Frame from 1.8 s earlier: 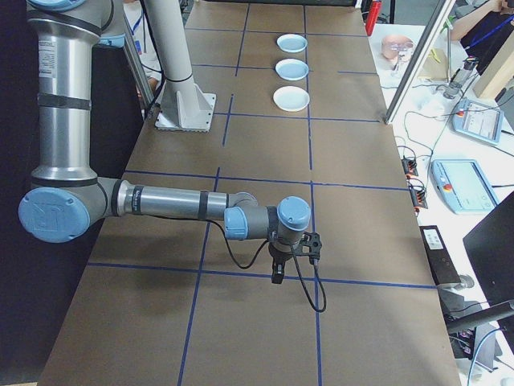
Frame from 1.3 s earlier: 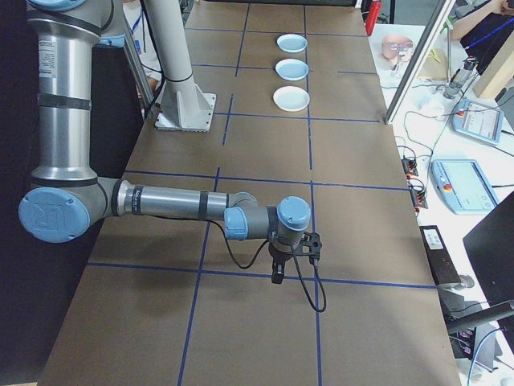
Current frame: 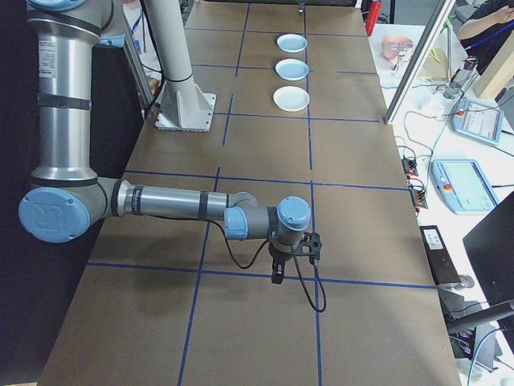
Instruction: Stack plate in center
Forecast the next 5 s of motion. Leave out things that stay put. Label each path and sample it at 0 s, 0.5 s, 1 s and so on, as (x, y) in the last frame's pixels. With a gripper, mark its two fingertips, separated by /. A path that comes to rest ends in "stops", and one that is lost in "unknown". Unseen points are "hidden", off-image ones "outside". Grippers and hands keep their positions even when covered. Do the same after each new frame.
light blue plate: (292, 43) (292, 43) (292, 43) (292, 43) (292, 43) (292, 42) (294, 41) (294, 40) (292, 43) (290, 46) (289, 53)
right gripper: (300, 15)/(301, 12) (297, 21)/(298, 18) (294, 28)/(295, 24) (293, 33)/(293, 30) (294, 36)/(294, 34) (295, 37)/(295, 34) (296, 35)/(296, 32) (297, 34)/(297, 31) (294, 37)/(294, 34) (291, 40)/(292, 38) (291, 47)/(292, 44)

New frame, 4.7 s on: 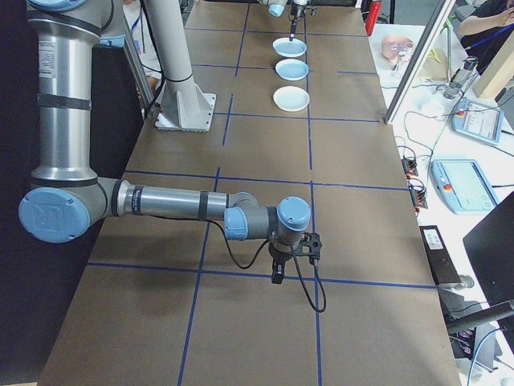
light blue plate: (289, 47) (290, 56) (290, 64) (291, 64) (292, 64) (293, 66) stops
right gripper: (291, 41)/(292, 39) (291, 49)/(292, 47) (291, 57)/(292, 55) (292, 57)/(293, 55) (293, 57)/(293, 55) (296, 57)/(296, 54) (299, 57)/(300, 53) (295, 65)/(296, 61) (290, 75)/(291, 71) (288, 83)/(289, 79) (288, 89)/(288, 86)

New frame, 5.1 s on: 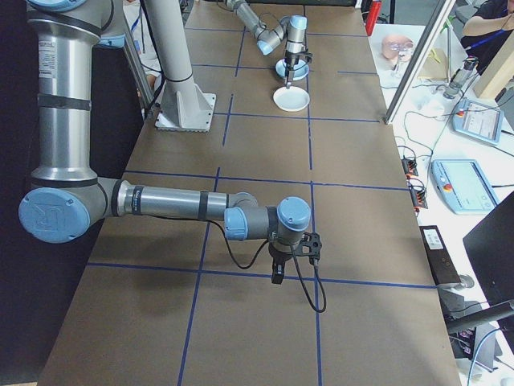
white plate: (291, 98) (289, 99) (288, 99) (295, 85) (302, 71) (301, 66) (298, 65) (295, 63) (293, 64) stops
right gripper: (288, 90)/(288, 87) (287, 90)/(287, 87) (286, 89)/(287, 86) (293, 75)/(293, 73) (300, 62)/(300, 59) (299, 58)/(299, 55) (297, 56)/(297, 54) (295, 54)/(295, 52) (296, 52)/(296, 49) (298, 50)/(299, 46) (300, 47)/(301, 43)

